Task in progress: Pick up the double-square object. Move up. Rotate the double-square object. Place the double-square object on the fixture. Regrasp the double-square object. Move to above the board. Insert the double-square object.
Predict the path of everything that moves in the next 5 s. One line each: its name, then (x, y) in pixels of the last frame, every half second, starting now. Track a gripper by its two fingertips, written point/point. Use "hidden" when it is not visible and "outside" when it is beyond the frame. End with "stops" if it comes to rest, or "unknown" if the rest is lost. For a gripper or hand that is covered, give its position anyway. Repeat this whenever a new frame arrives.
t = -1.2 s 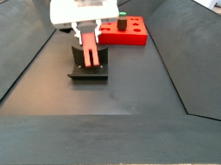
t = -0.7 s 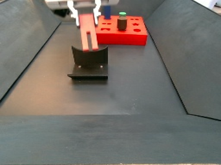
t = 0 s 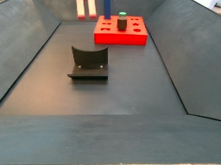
red two-pronged double-square peg: (86, 3) (86, 1) hidden hidden hidden hidden hidden (107, 4) (108, 9) (107, 13) (105, 14)
gripper: outside outside outside outside outside outside outside outside (104, 5)/(112, 5) (103, 9)/(111, 9) (99, 16)/(106, 16)

